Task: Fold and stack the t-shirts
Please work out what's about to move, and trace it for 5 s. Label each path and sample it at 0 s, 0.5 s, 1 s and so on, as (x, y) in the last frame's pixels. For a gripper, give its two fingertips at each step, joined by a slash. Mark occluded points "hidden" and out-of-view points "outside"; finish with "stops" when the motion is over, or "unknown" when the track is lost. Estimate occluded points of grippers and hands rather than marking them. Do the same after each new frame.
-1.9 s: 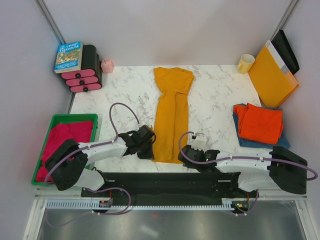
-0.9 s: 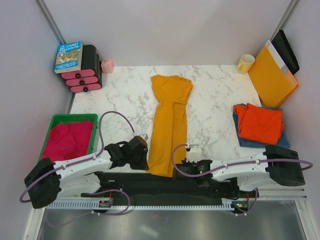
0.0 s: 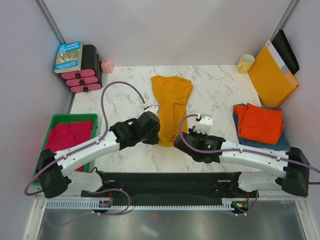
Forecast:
mustard yellow t-shirt: (171, 109) (171, 108) (171, 106) (171, 105) (171, 105) (170, 112) (169, 123) (169, 126) stops
robot's left gripper: (158, 138)/(158, 138) (154, 117)/(154, 117) (158, 107)/(158, 107) (153, 107)/(158, 107) (159, 117)/(159, 117) (160, 137)/(160, 137) (152, 154)/(154, 154) (142, 159)/(152, 159) (149, 159)/(156, 158) (155, 161)/(155, 161) (154, 161)/(154, 161)
robot's right gripper: (192, 139)/(192, 139) (188, 113)/(188, 113) (188, 109)/(188, 109) (181, 107)/(189, 108) (173, 119)/(173, 119) (174, 135)/(174, 135) (174, 151)/(178, 151) (175, 143)/(188, 143) (180, 146)/(193, 147) (182, 151)/(195, 151) (182, 160)/(194, 160)

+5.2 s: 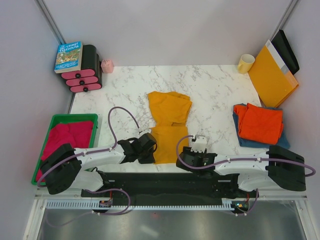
mustard yellow t-shirt: (169, 127) (169, 128) (172, 130) (174, 120) (174, 114) (174, 107) (173, 101) (172, 98) (172, 99) (172, 111) (166, 132)
robot's left gripper: (154, 161)/(154, 161) (153, 162)/(153, 162) (149, 158)/(149, 158) (157, 138)/(157, 138) (160, 110)/(160, 110) (160, 94)/(160, 94) (160, 86)/(160, 86) (154, 87)/(160, 86) (168, 94)/(169, 93) (166, 119)/(166, 119) (155, 136)/(159, 136)
robot's right gripper: (183, 160)/(194, 161) (185, 162)/(185, 162) (180, 163)/(180, 163) (186, 138)/(186, 138) (193, 105)/(193, 105) (190, 94)/(190, 94) (186, 85)/(186, 85) (181, 83)/(191, 85) (179, 92)/(179, 92) (180, 117)/(180, 117) (180, 130)/(184, 130)

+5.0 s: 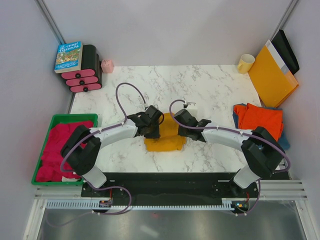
mustard yellow t-shirt: (166, 132) (166, 130) (166, 128) (166, 128) (166, 128) (166, 128) (166, 128) (166, 128) (166, 128) (166, 128) (172, 128)
robot's left gripper: (155, 137)/(159, 137) (159, 129)/(162, 128) (160, 126)/(163, 126) (154, 119)/(159, 119) (147, 132)/(152, 132) (146, 134)/(151, 134) (146, 137)/(151, 137) (166, 129)/(171, 130) (162, 117)/(168, 117) (153, 119)/(157, 118) (156, 128)/(160, 127)
robot's right gripper: (180, 131)/(184, 131) (178, 123)/(178, 123) (177, 122)/(177, 122) (218, 89)/(234, 93) (226, 119)/(242, 123) (223, 118)/(240, 121) (220, 113)/(237, 115) (220, 113)/(236, 115) (217, 113)/(233, 114) (204, 80)/(219, 75) (204, 115)/(217, 111)

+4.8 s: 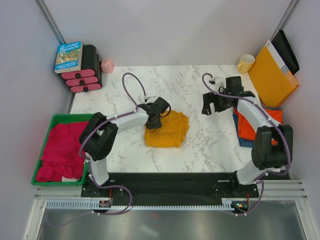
mustard yellow t-shirt: (166, 128) (183, 129) (198, 130) (196, 130) (193, 130) (192, 130) (190, 130) (190, 130) (193, 130) (200, 118) (218, 106)
robot's left gripper: (152, 127)/(156, 127) (176, 128)/(179, 127) (183, 130)/(187, 128) (179, 130)/(182, 129) (179, 130)/(182, 129) (176, 131)/(179, 130) (176, 130)/(179, 129) (176, 130)/(179, 129) (171, 130)/(181, 126) (163, 131)/(175, 127) (159, 136)/(171, 132)
robot's right gripper: (203, 112)/(215, 108) (202, 121)/(215, 117) (201, 128)/(214, 125) (204, 128)/(218, 127) (202, 133)/(215, 133) (200, 129)/(211, 130) (201, 132)/(208, 132) (204, 134)/(204, 134) (207, 129)/(207, 129) (210, 113)/(210, 113) (224, 103)/(224, 103)

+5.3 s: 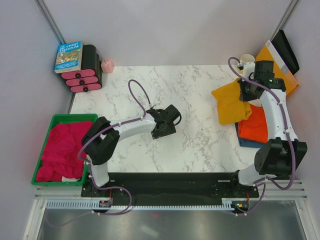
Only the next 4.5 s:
mustard yellow t-shirt: (232, 102) (244, 100) (254, 102) (258, 107) (254, 101) (252, 110) (256, 118) (259, 120) stops
robot's left gripper: (159, 136)/(171, 133) (161, 137)/(173, 133) (162, 138)/(174, 134) (163, 139)/(175, 136) (164, 141)/(175, 139) (164, 142)/(176, 140) (164, 142)/(176, 140) (165, 142)/(177, 140) (165, 142)/(177, 140) (168, 142)/(180, 140)
robot's right gripper: (241, 99)/(241, 99) (259, 99)/(259, 99) (263, 97)/(263, 97) (271, 113)/(271, 113) (266, 101)/(266, 101) (260, 106)/(260, 106) (273, 117)/(273, 117) (277, 125)/(277, 125) (275, 127)/(277, 127) (278, 99)/(290, 100)

